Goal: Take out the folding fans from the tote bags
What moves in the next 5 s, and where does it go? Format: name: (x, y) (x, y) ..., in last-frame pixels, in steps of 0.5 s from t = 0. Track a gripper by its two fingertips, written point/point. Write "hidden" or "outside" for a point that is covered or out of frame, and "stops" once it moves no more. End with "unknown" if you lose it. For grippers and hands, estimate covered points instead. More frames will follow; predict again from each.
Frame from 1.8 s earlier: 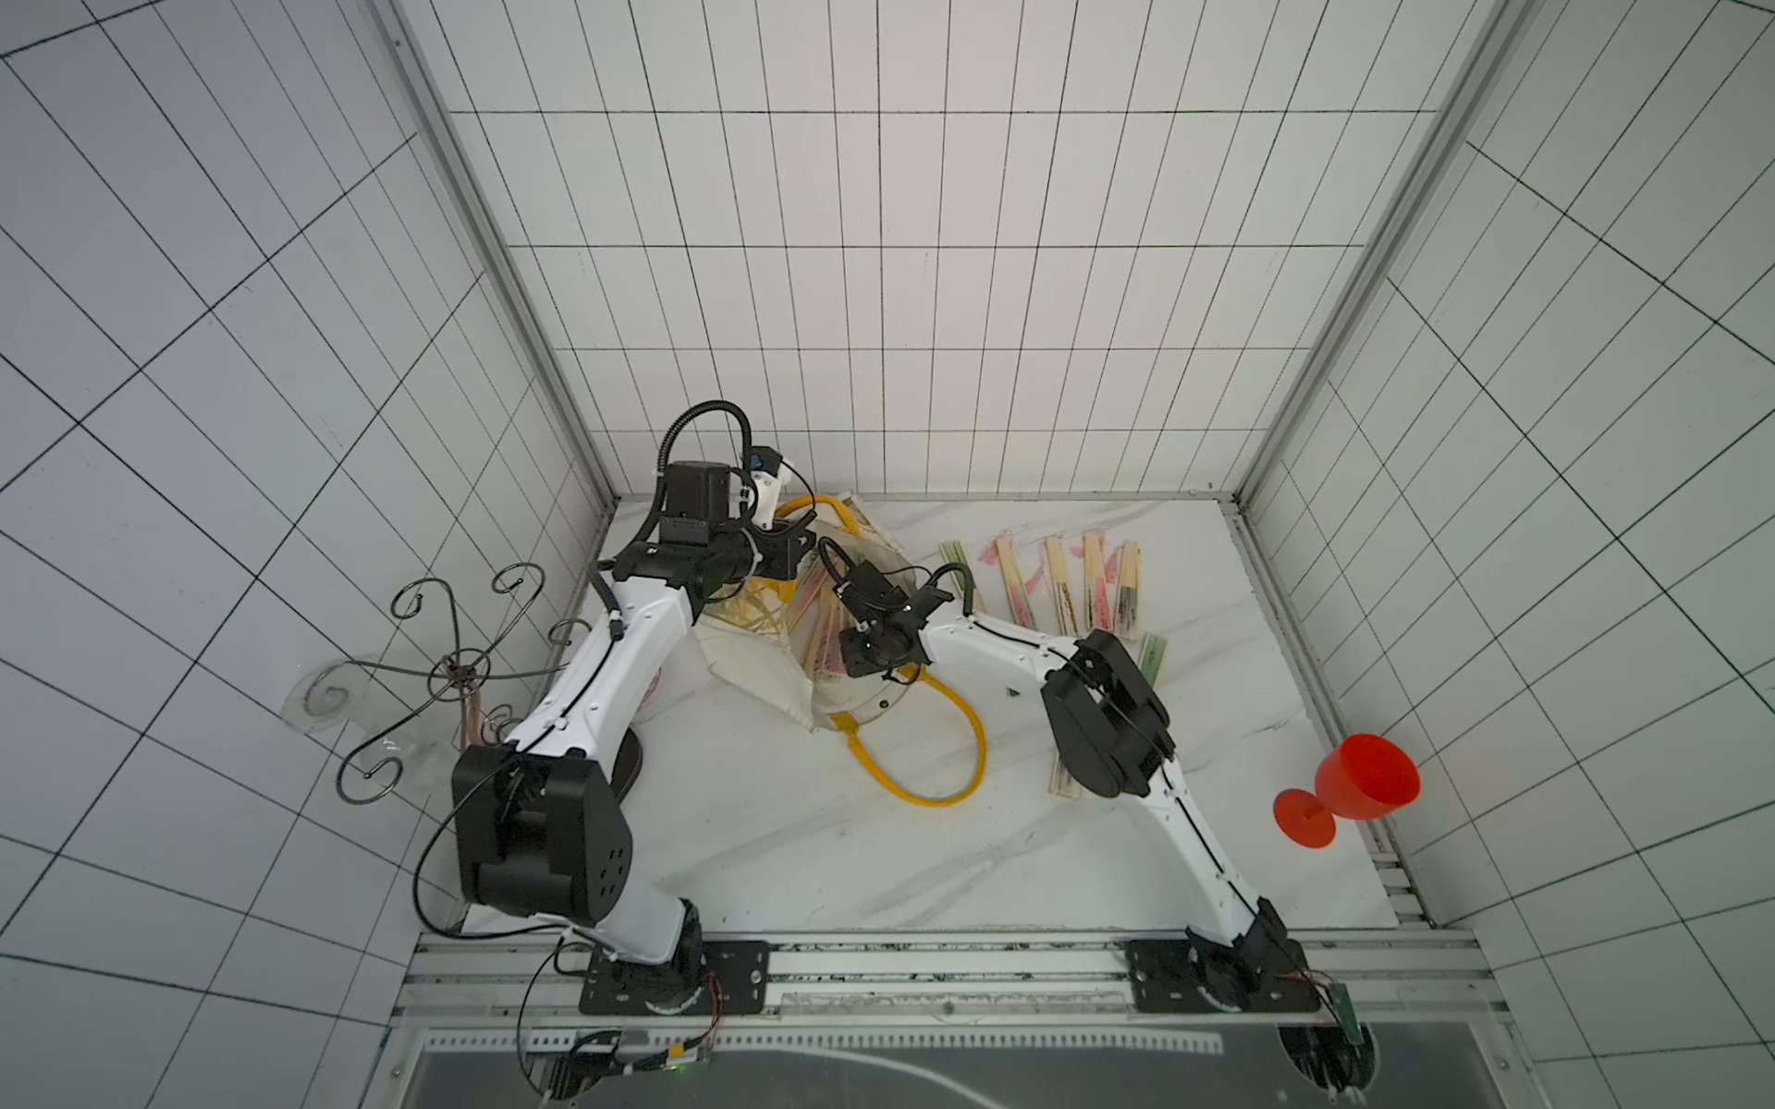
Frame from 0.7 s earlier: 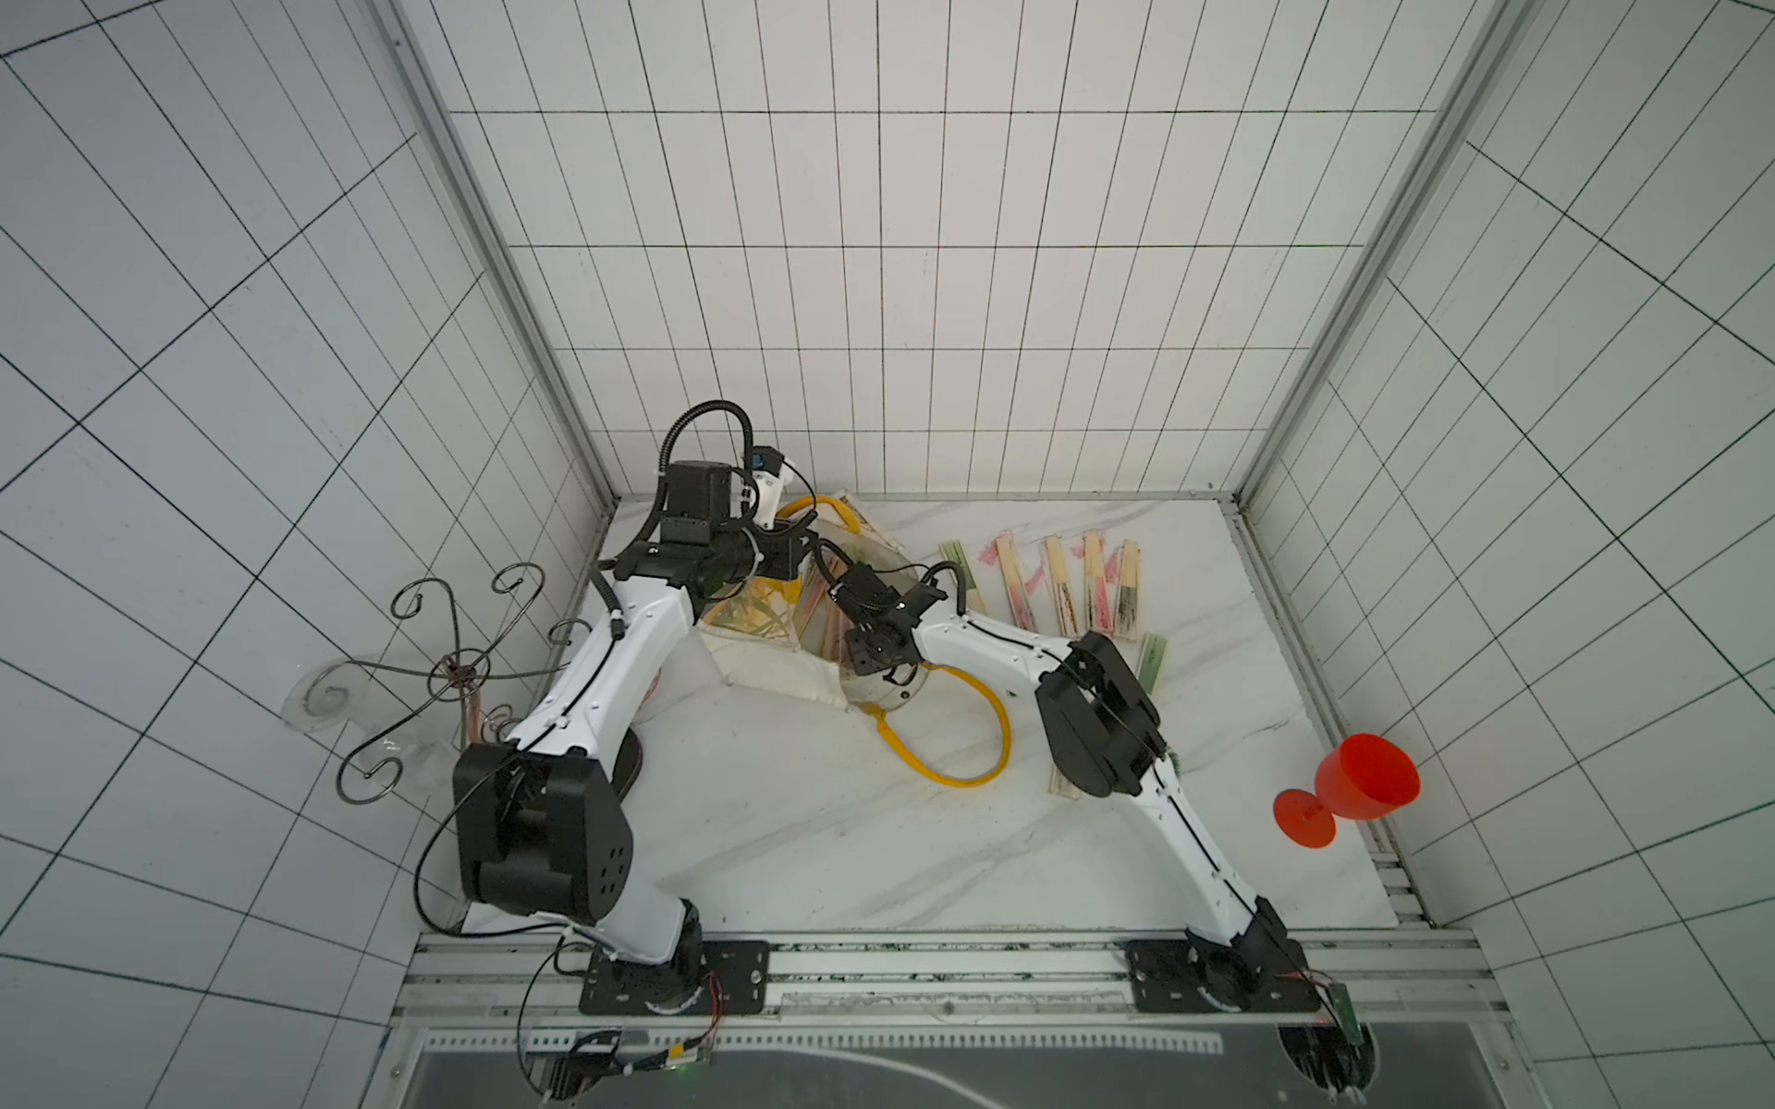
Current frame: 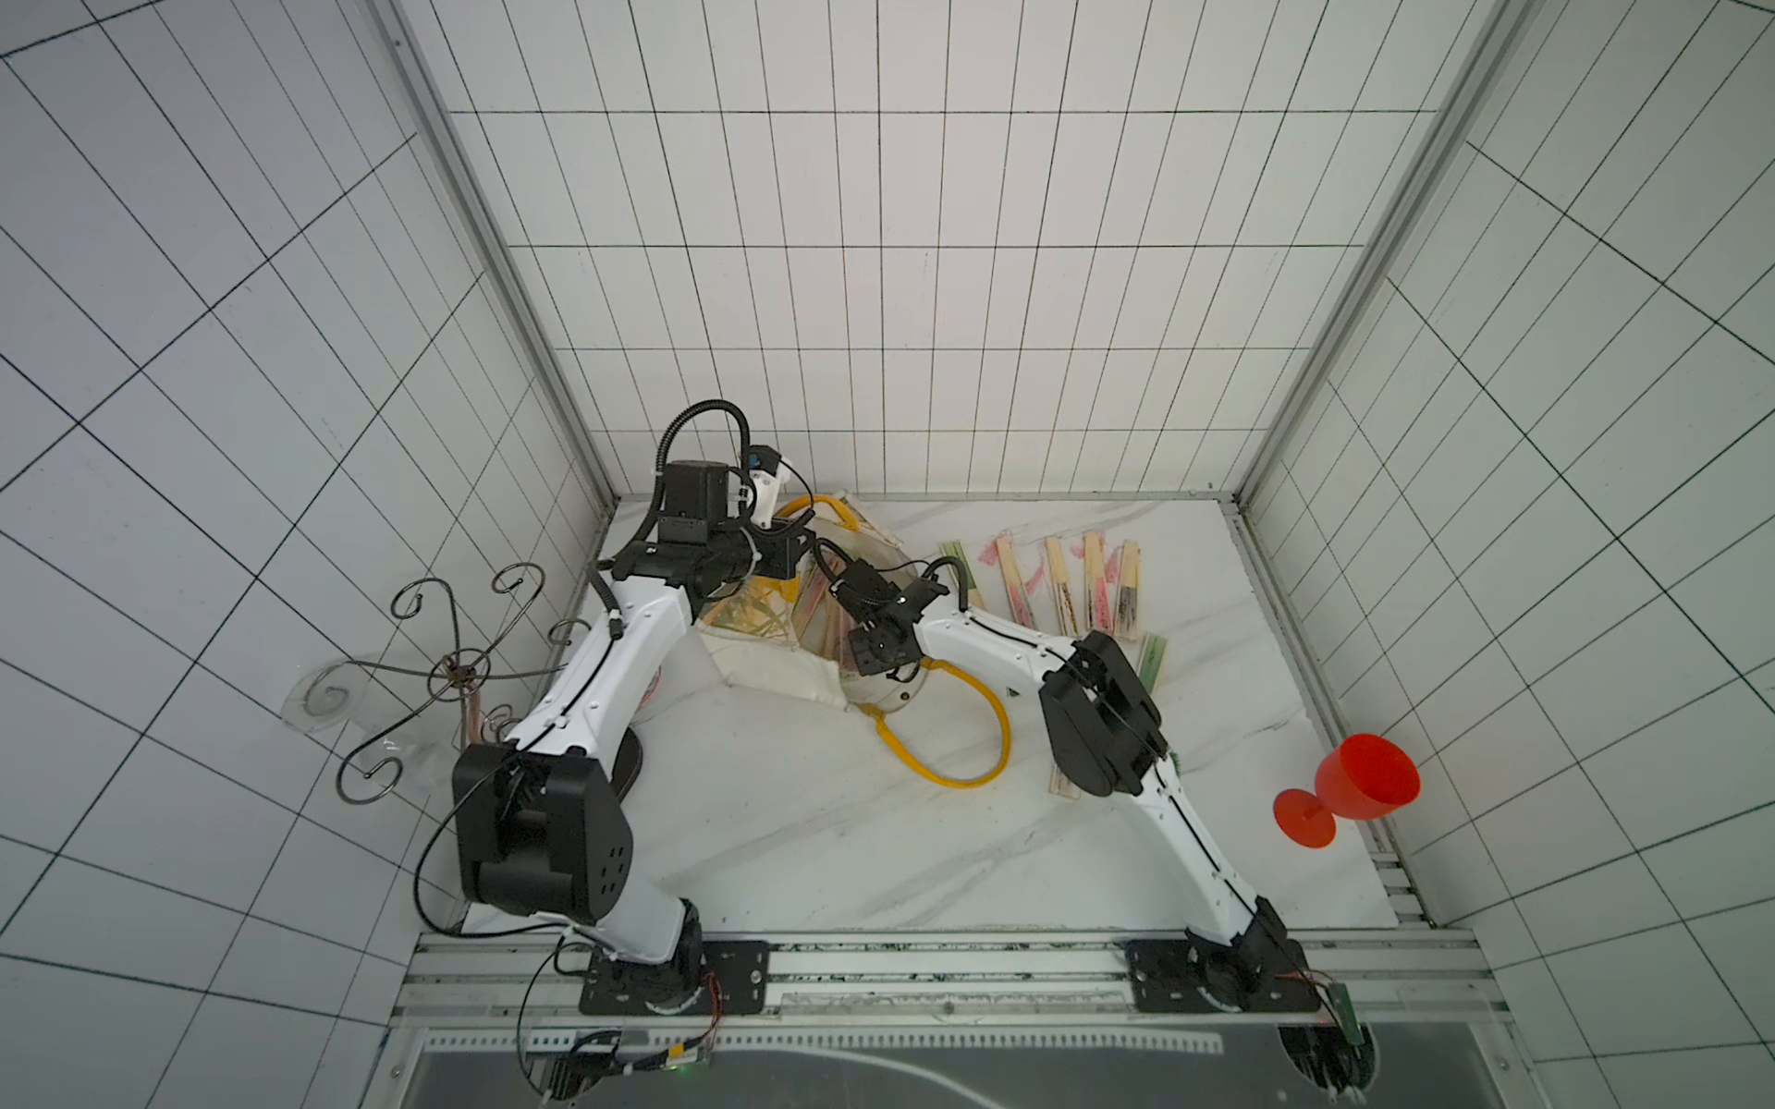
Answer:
green folding fan with tassel: hidden hidden hidden (872, 613) (935, 587) (953, 595) (937, 613) stops
robot's left gripper: (812, 538)/(814, 538) (805, 536)/(807, 537) (803, 536)/(805, 536) (790, 534)/(793, 534) (778, 534)/(781, 534) (779, 535)/(781, 535) (753, 533)/(755, 533) (756, 534)/(759, 533) (767, 536)/(769, 536) (795, 545)/(797, 545) (807, 549)/(809, 549)
robot's right gripper: (878, 653)/(891, 649) (878, 637)/(891, 633) (882, 688)/(895, 683) (892, 692)/(904, 686) (942, 671)/(955, 666) (975, 660)/(987, 658) (940, 660)/(951, 657) (936, 660)/(963, 655) (943, 590)/(968, 585) (856, 679)/(881, 663) (837, 697)/(870, 681)

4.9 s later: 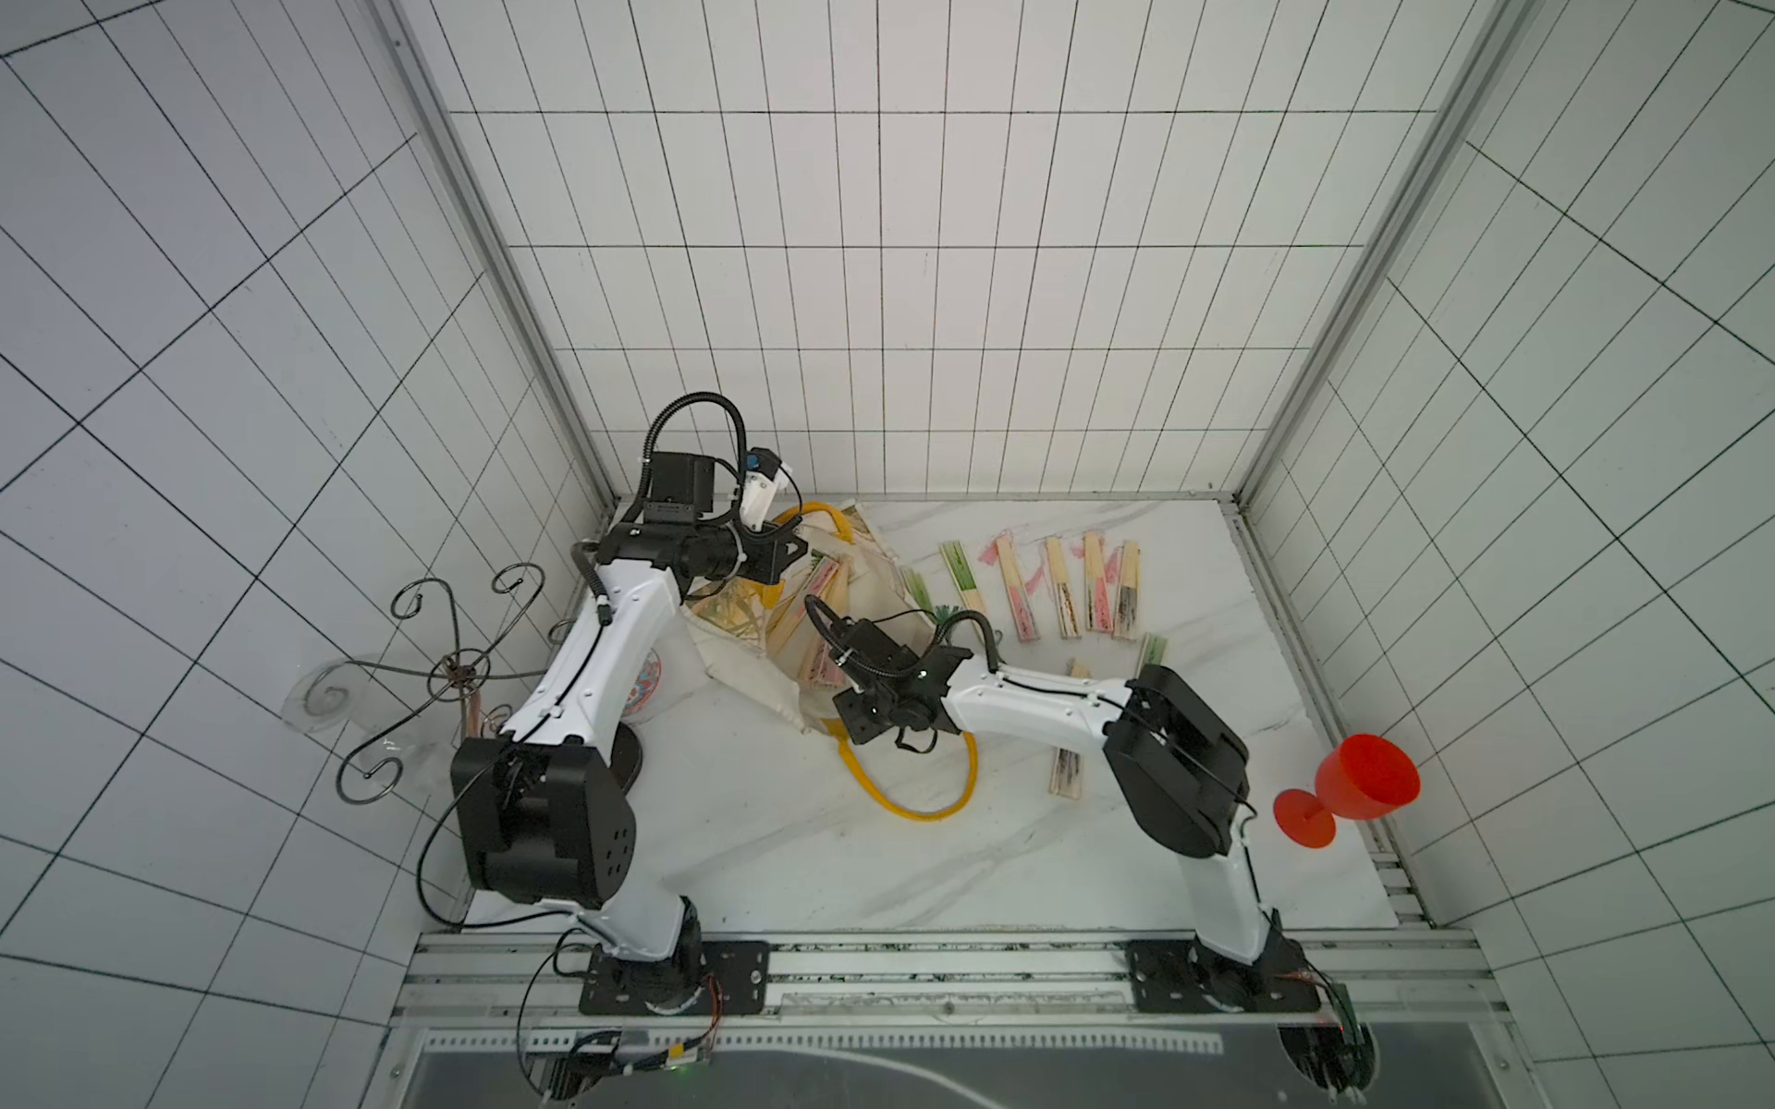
pink folding fan in sleeve: (826, 635) (834, 637) (841, 639) (846, 640) (841, 640) (835, 643) (835, 651) (835, 663) (837, 670) stops
robot's right gripper: (845, 712)/(876, 696) (825, 633)/(876, 623) (818, 627)/(877, 622) (822, 615)/(858, 616) (823, 602)/(845, 603) (827, 591)/(844, 591) (825, 621)/(850, 614) (818, 651)/(844, 643) (810, 628)/(839, 616) (802, 655)/(829, 643) (799, 654)/(818, 651)

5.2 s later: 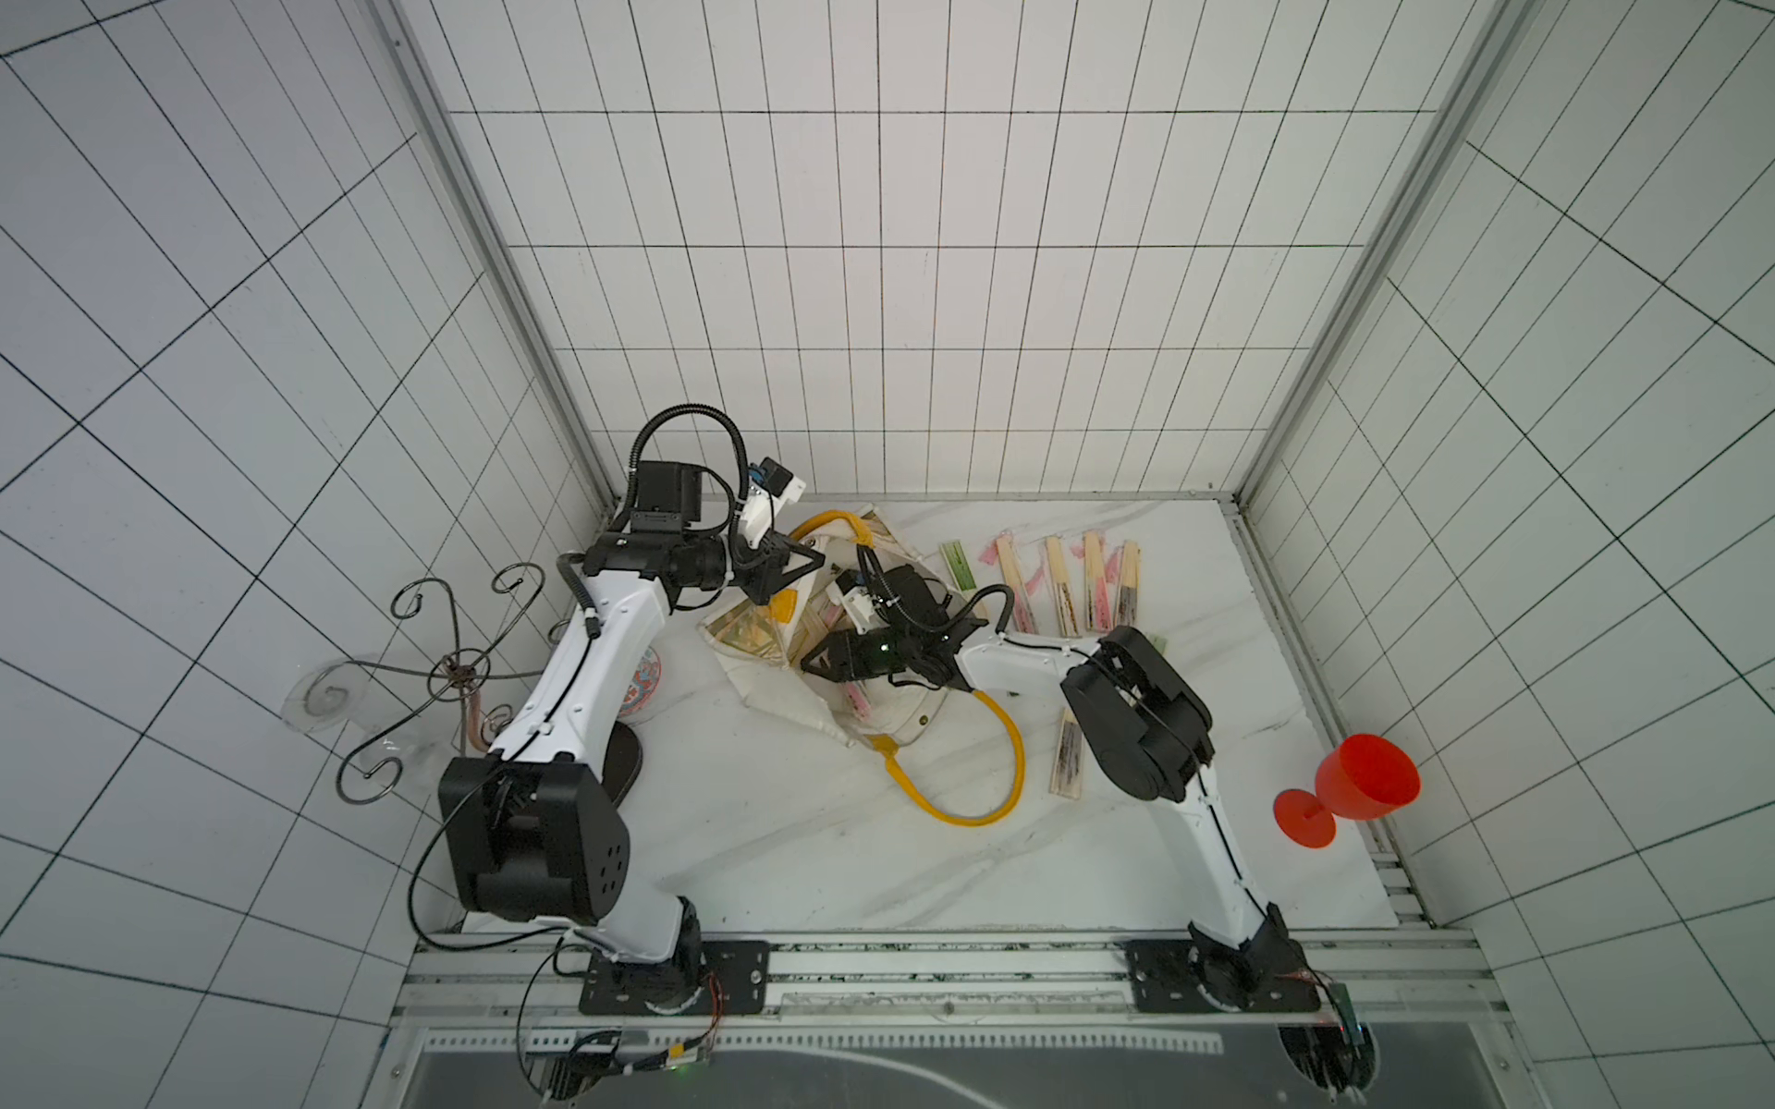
cream tote bag with yellow handles: (821, 638) (823, 638) (833, 622) (810, 607) (778, 614) (781, 615) stops
pink folding fan in sleeve: (846, 676) (851, 674) (845, 612) (874, 607) (948, 646) (996, 712) (1002, 749) (990, 759) stops
green folding fan in sleeve: hidden hidden (832, 627) (834, 611) (792, 619) (792, 619) (800, 623) (806, 622) stops
pink and bamboo folding fan: hidden hidden hidden (799, 596) (763, 594) (759, 596) (767, 598) stops
robot's left gripper: (823, 560)/(824, 561) (824, 563)/(826, 564) (809, 543)/(811, 545) (787, 527)/(789, 528) (751, 523)/(754, 524) (750, 526)/(753, 527) (753, 528)/(756, 529) (758, 528)/(760, 529) stops
robot's right gripper: (803, 662)/(822, 661) (820, 676)/(822, 675) (823, 626)/(827, 626) (848, 634)/(852, 634) (924, 666)/(927, 665) (978, 734)/(982, 735) (983, 769)/(987, 771) (980, 758)/(995, 764) (996, 761)/(1014, 765) (968, 707)/(990, 703) (839, 676)/(865, 660)

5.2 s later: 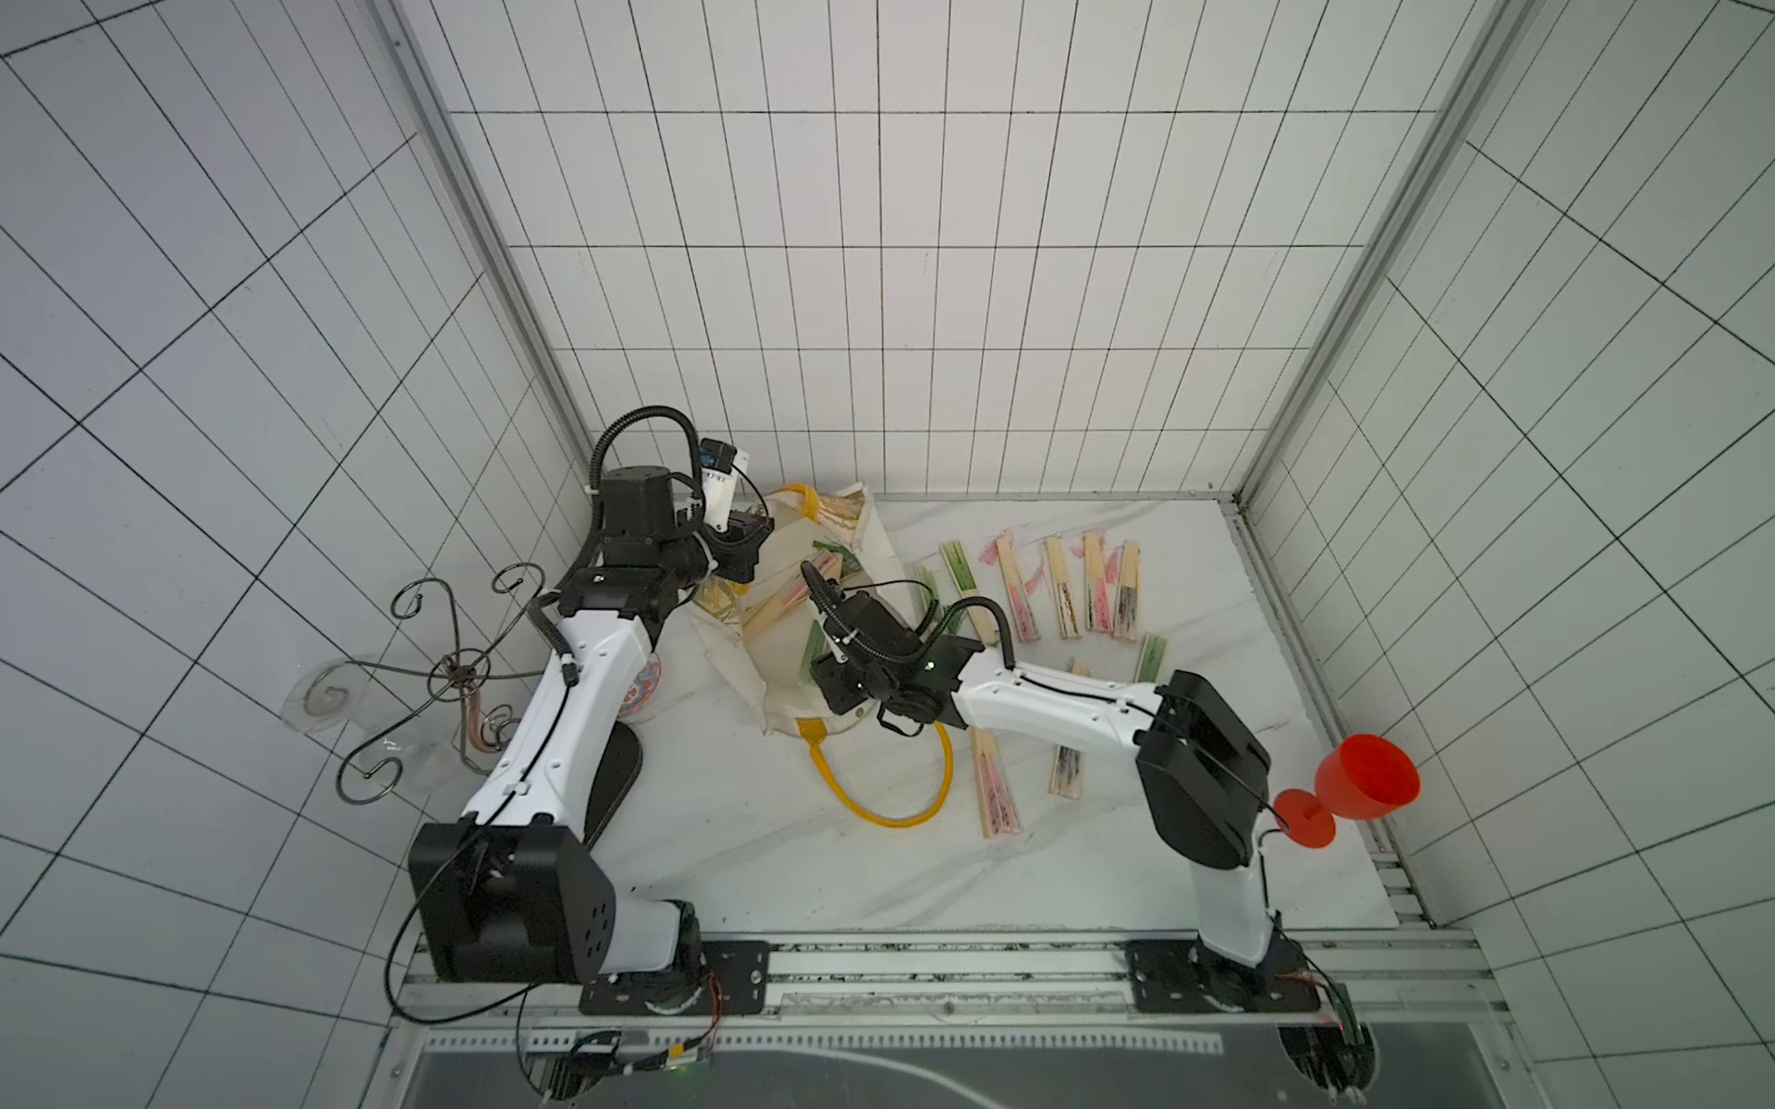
pink folding fan in sleeve: (990, 760) (1012, 755) (1029, 751) stops
green folding fan in sleeve: (818, 621) (818, 610) (814, 600) (794, 595) (802, 580) (817, 570) (839, 592) (891, 645) (956, 707) (986, 759) (990, 772)
robot's left gripper: (771, 523)/(773, 524) (775, 525)/(777, 526) (787, 528)/(789, 529) (786, 528)/(788, 529) (770, 526)/(772, 526) (759, 526)/(761, 527) (747, 529)/(749, 529) (736, 534)/(739, 534) stops
robot's right gripper: (815, 670)/(844, 654) (826, 631)/(857, 629) (808, 642)/(832, 646) (805, 635)/(811, 636) (810, 614)/(813, 614) (830, 611)/(832, 612) (858, 632)/(860, 632) (915, 697)/(917, 696) (993, 755)/(995, 755) (1006, 800)/(1008, 800) (991, 807)/(1014, 809)

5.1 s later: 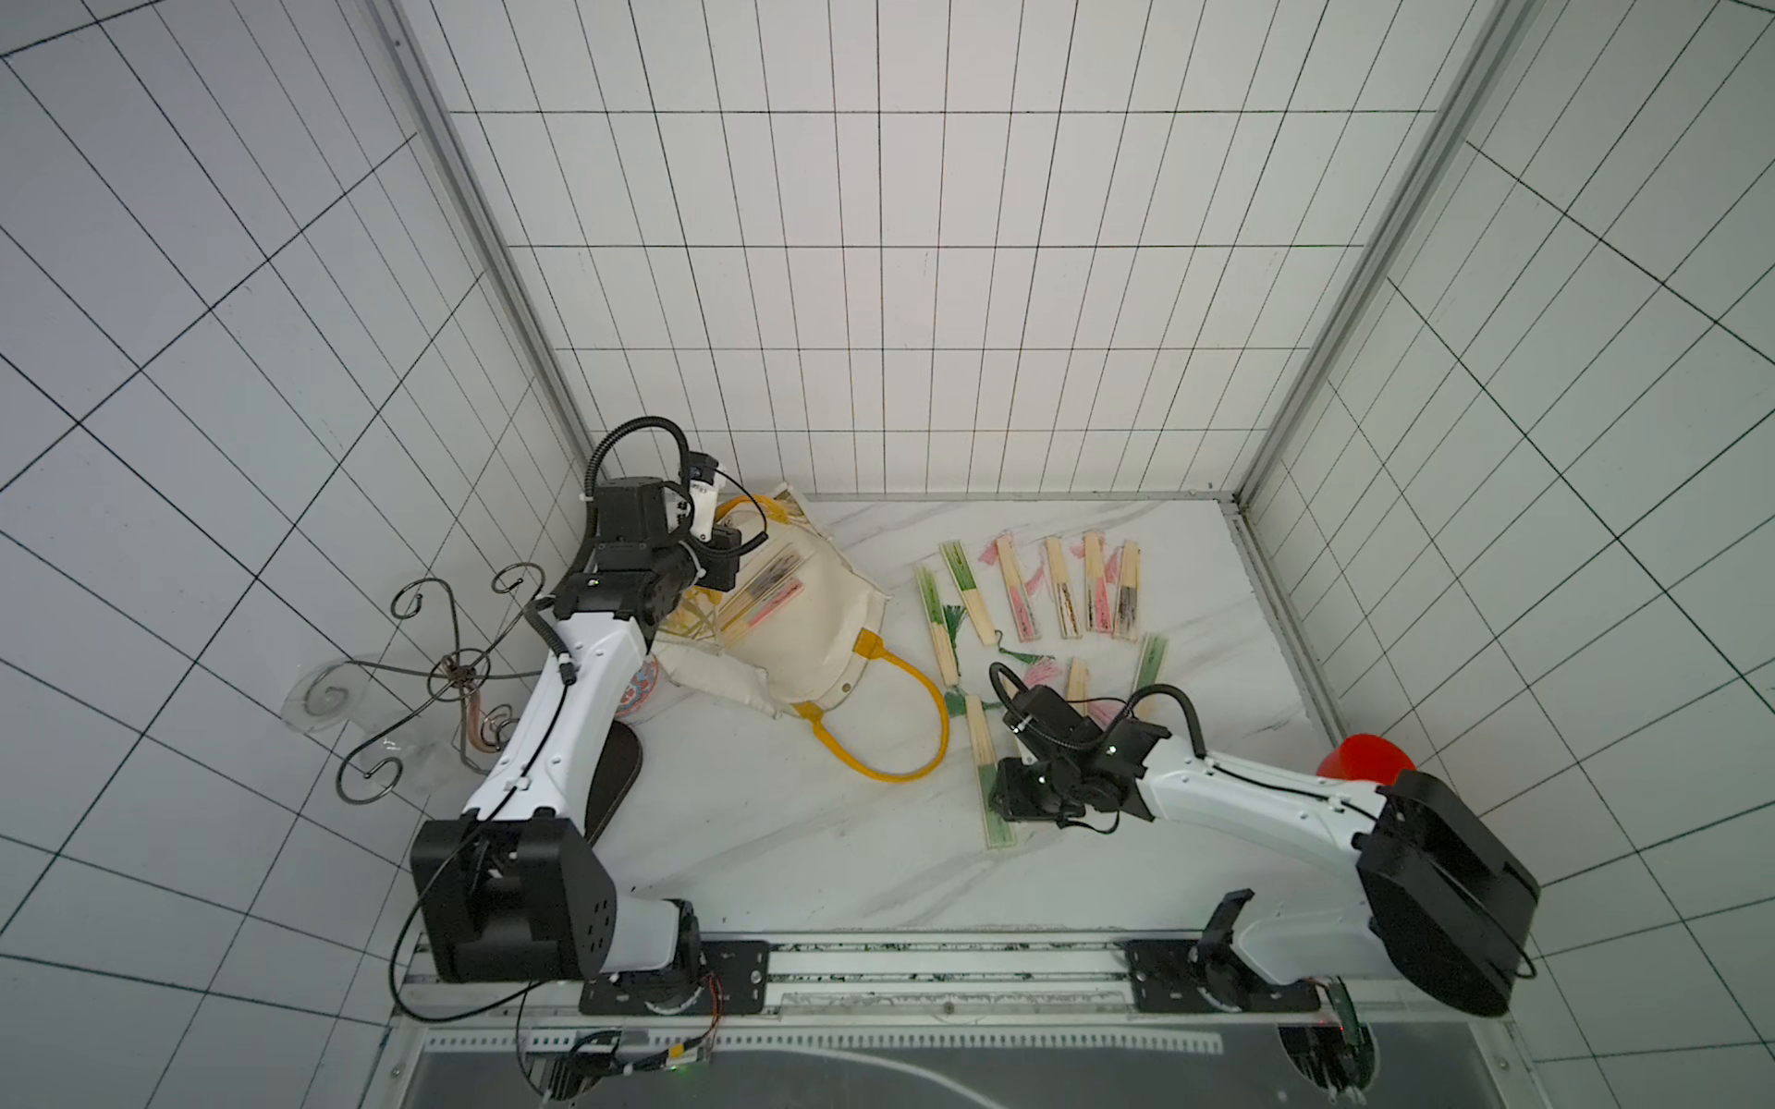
cream tote bag with yellow handles: (768, 610) (768, 615) (784, 598) (800, 591) (817, 596) (842, 591) (871, 578) (901, 565) (909, 558) (902, 566) (897, 586)
pink and bamboo folding fan: (763, 607) (766, 610) (785, 592) (808, 590) (825, 598) hidden hidden hidden hidden (893, 574) (886, 581)
grey and bamboo folding fan: (754, 593) (757, 596) (779, 576) (803, 573) (818, 583) hidden hidden hidden hidden (879, 566) (874, 574)
robot's left gripper: (734, 536)/(737, 536) (737, 534)/(739, 534) (738, 496)/(741, 496) (767, 493)/(769, 493) (793, 498)/(795, 498) (806, 511)/(808, 511) (813, 492)/(814, 493) (855, 511)/(856, 512) (865, 527)/(866, 528) (849, 521)/(851, 521) (831, 505)/(833, 505)
robot's right gripper: (990, 803)/(1014, 804) (976, 752)/(1001, 747) (929, 688)/(953, 680) (873, 642)/(896, 632) (831, 637)/(855, 627) (815, 646)/(841, 642) (835, 572)/(864, 579) (859, 543)/(880, 557) (864, 513)/(871, 525) (862, 546)/(870, 554) (875, 575)/(881, 577)

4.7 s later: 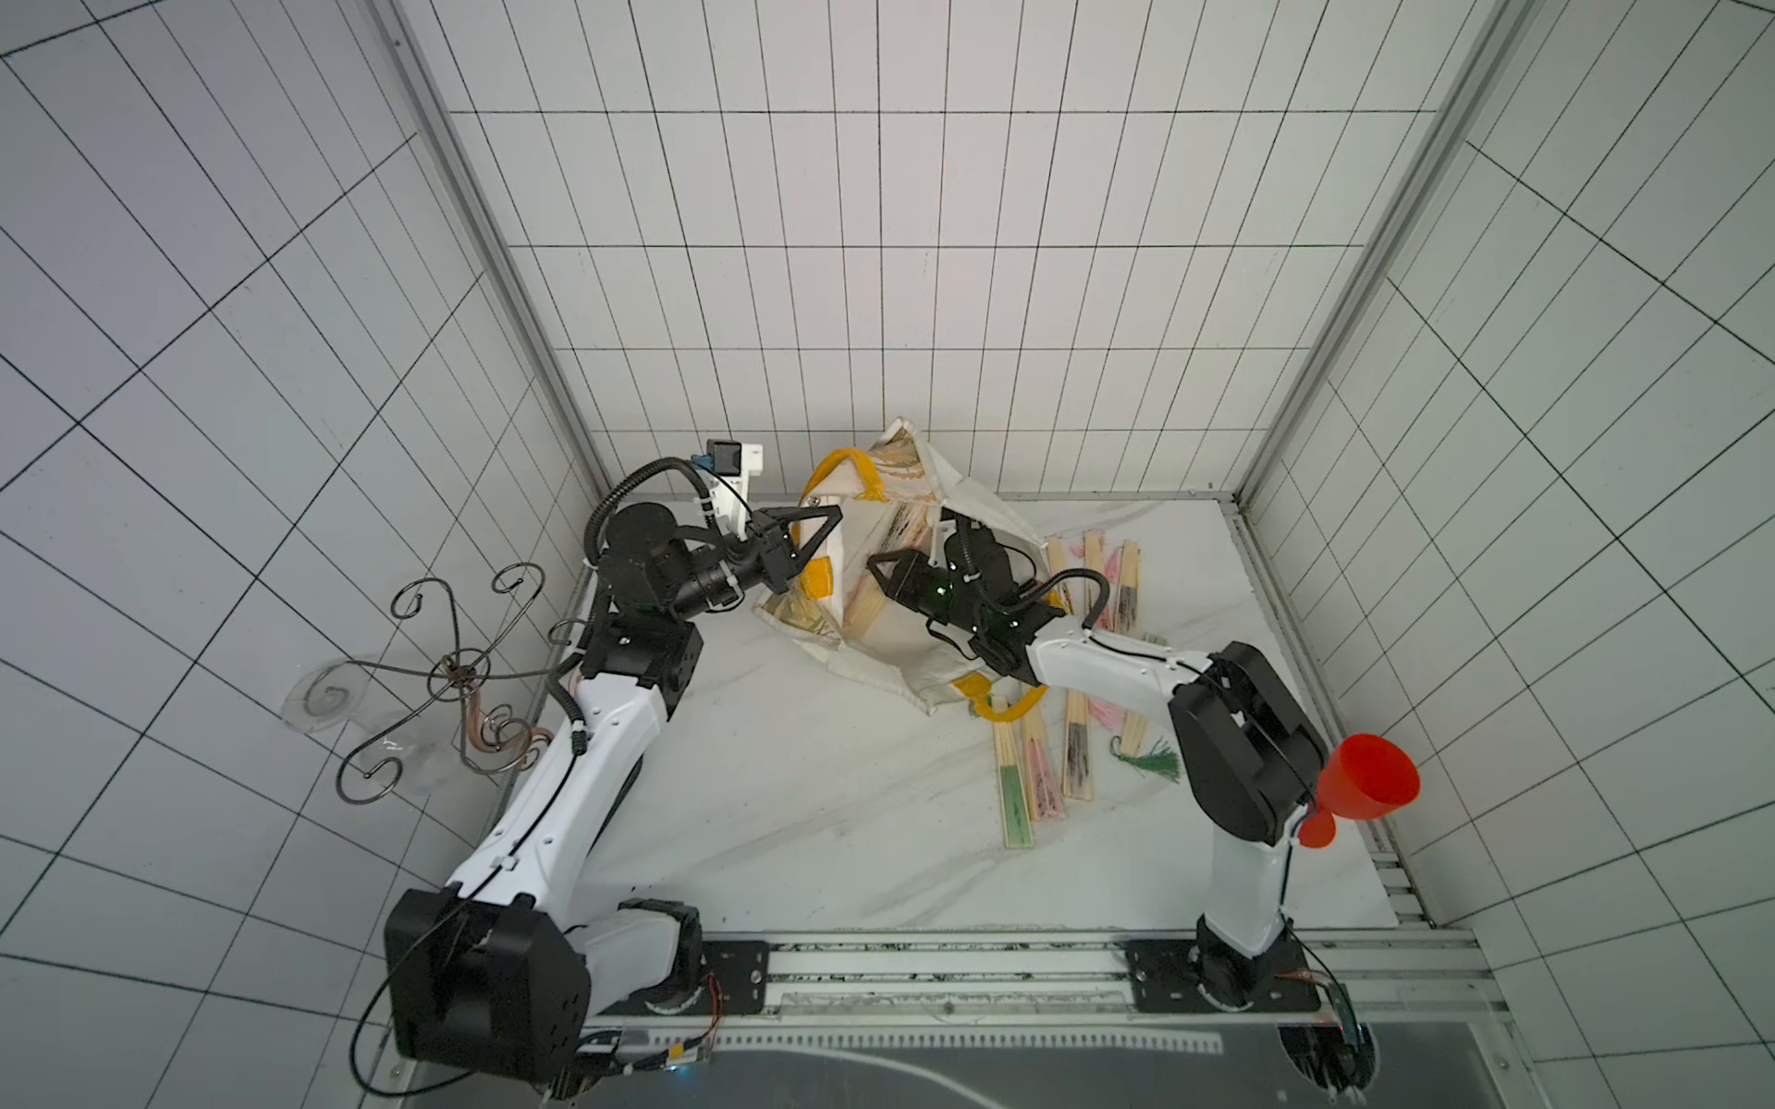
cream tote bag with yellow handles: (899, 571) (896, 596) (888, 594) (881, 591) (881, 594) (877, 604) (867, 646) (832, 570) (826, 586) (826, 619) (816, 632)
pink and bamboo folding fan: (893, 574) (882, 585) (863, 586) (844, 588) (853, 607) (867, 626) (875, 654) (840, 621) (840, 652) (831, 674) (825, 687)
grey and bamboo folding fan: (879, 566) (871, 579) (852, 581) (833, 582) (844, 604) (859, 626) (867, 649) (842, 589) (835, 623) (827, 652) (820, 666)
robot's left gripper: (837, 510)/(838, 510) (824, 516)/(826, 517) (810, 532)/(812, 534) (805, 526)/(807, 528) (790, 538)/(792, 540) (771, 544)/(773, 547) (775, 549)/(777, 551) (761, 527)/(763, 530) (764, 539)/(767, 541) (779, 558)/(781, 561) (787, 566)/(789, 568)
robot's right gripper: (872, 558)/(879, 563) (858, 597)/(865, 598) (842, 620)/(850, 619) (827, 590)/(835, 588) (823, 603)/(831, 601) (850, 624)/(858, 621) (861, 648)/(873, 645) (834, 659)/(848, 654) (842, 682)/(863, 671) (834, 673)/(863, 648) (839, 712)/(871, 687)

